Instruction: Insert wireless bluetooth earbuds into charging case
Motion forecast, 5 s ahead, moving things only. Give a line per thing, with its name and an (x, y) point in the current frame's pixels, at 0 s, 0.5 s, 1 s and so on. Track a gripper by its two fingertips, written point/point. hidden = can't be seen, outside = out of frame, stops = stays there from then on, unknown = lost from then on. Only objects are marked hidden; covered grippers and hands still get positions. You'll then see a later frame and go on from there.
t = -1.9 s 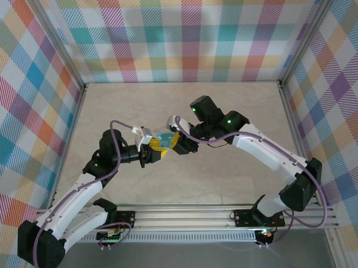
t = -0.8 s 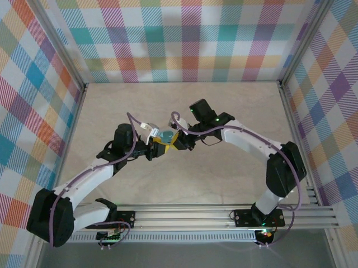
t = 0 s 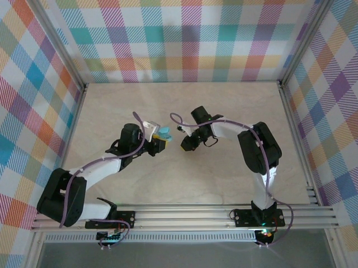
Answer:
light blue charging case: (164, 134) (156, 135) (153, 135) (150, 136) (149, 136) (149, 136) (149, 136) (153, 138) (158, 140) (163, 142) (163, 144)
robot's left gripper: (162, 139)/(166, 141) (154, 140)/(158, 143) (146, 140)/(151, 143) (146, 141)/(150, 145) (146, 141)/(150, 145) (146, 141)/(150, 145) (146, 142)/(151, 145) (150, 143)/(154, 146) (157, 144)/(160, 148) (159, 145)/(162, 150) (160, 147)/(162, 152)
robot's right gripper: (183, 147)/(184, 145) (187, 146)/(192, 142) (189, 142)/(195, 136) (186, 143)/(190, 139) (187, 146)/(191, 142) (187, 146)/(190, 144) (189, 143)/(190, 141) (188, 128)/(190, 127) (183, 126)/(184, 125) (170, 137)/(171, 136) (167, 142)/(168, 140)

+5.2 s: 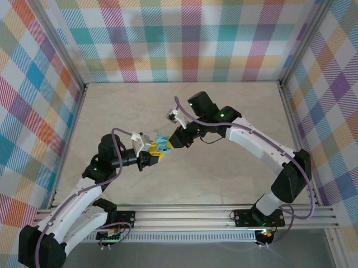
robot's right gripper: (167, 142)/(168, 140) (170, 137)/(171, 135) (168, 144)/(169, 141) (170, 143)/(171, 140) (170, 143)/(171, 141) (169, 143)/(171, 140) (169, 142)/(172, 139) (168, 143)/(172, 138) (168, 142)/(172, 137) (171, 138)/(175, 133) (176, 129)/(181, 125)

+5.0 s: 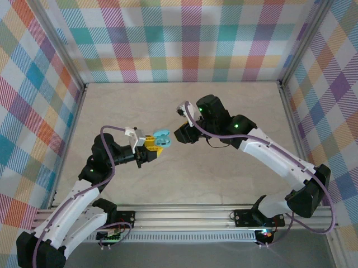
light blue charging case: (162, 138) (149, 138) (138, 141) (135, 144) (135, 144) (134, 145) (133, 146) (133, 147) (134, 148) (136, 147) (141, 146)
light blue earbud: (166, 142) (153, 142) (143, 143) (140, 146) (140, 146) (139, 146) (139, 148) (138, 149) (139, 149) (141, 148) (146, 148)
light blue earbud: hidden (158, 134) (158, 134) hidden hidden (158, 134) (158, 134) (159, 136) (174, 141) (184, 147) (185, 150)
robot's left gripper: (159, 141)/(161, 147) (147, 143)/(151, 147) (131, 147)/(136, 150) (131, 150)/(136, 153) (132, 150)/(137, 153) (132, 151)/(137, 154) (131, 152)/(136, 155) (130, 153)/(135, 156) (131, 155)/(136, 157) (135, 153)/(140, 155) (136, 150)/(141, 153)
robot's right gripper: (176, 130)/(181, 125) (175, 125)/(182, 122) (155, 125)/(162, 123) (152, 134)/(157, 131) (159, 131)/(167, 131) (158, 126)/(164, 127) (157, 130)/(162, 131) (158, 131)/(161, 131) (178, 135)/(180, 135) (184, 147)/(190, 145) (187, 136)/(194, 135)

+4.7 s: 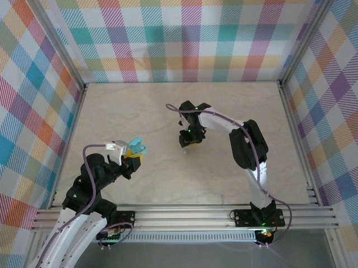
light blue charging case: (137, 146) (143, 145) (150, 144) (156, 143) (156, 143) (156, 143) (162, 143) (173, 143) (177, 141) (178, 138) (179, 135)
light blue earbud: (142, 148) (148, 147) (154, 147) (161, 146) (161, 146) (161, 146) (166, 146) (176, 146) hidden hidden hidden
robot's left gripper: (135, 153)/(139, 155) (143, 148)/(147, 151) (153, 148)/(156, 152) (153, 148)/(157, 152) (153, 149)/(157, 152) (153, 149)/(157, 153) (157, 149)/(160, 153) (171, 148)/(174, 153) (175, 141)/(177, 146) (176, 139)/(179, 144) (177, 136)/(180, 141)
robot's right gripper: (186, 144)/(192, 142) (186, 140)/(192, 140) (186, 146)/(191, 146) (185, 147)/(190, 147) (186, 148)/(189, 147) (185, 148)/(187, 148) (189, 142)/(191, 141) (196, 134)/(198, 134) (201, 129)/(204, 128) (193, 132)/(195, 132) (186, 130)/(188, 130)

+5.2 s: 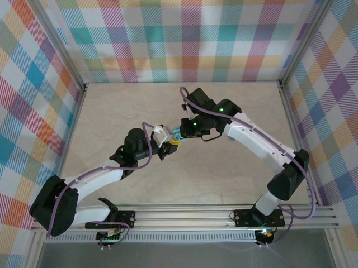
robot's right gripper: (184, 130)/(186, 130) (180, 132)/(183, 132) (179, 132)/(183, 131) (177, 132)/(183, 131) (177, 132)/(183, 131) (177, 132)/(183, 131) (176, 133)/(182, 133) (175, 133)/(180, 133) (178, 133)/(182, 133) stops

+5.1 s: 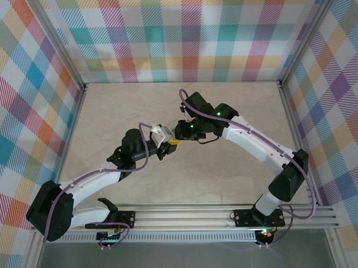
light blue charging case: (178, 134) (178, 134) (177, 135) (177, 136) (176, 136) (176, 131) (176, 126) (176, 124) (176, 124) (175, 126) (171, 131)
robot's left gripper: (176, 136)/(179, 141) (176, 136)/(179, 141) (175, 136)/(178, 142) (173, 138)/(176, 143) (173, 138)/(176, 143) (170, 131)/(174, 136) (174, 127)/(177, 132) (174, 125)/(178, 129) (170, 122)/(180, 134) (155, 123)/(171, 139) (141, 132)/(160, 141)
robot's right gripper: (178, 133)/(183, 133) (177, 134)/(183, 134) (189, 119)/(197, 119) (179, 122)/(186, 122) (179, 127)/(186, 127) (182, 121)/(189, 124) (177, 121)/(182, 126) (175, 121)/(178, 125) (175, 121)/(177, 124) (176, 123)/(179, 126) (170, 130)/(174, 131)

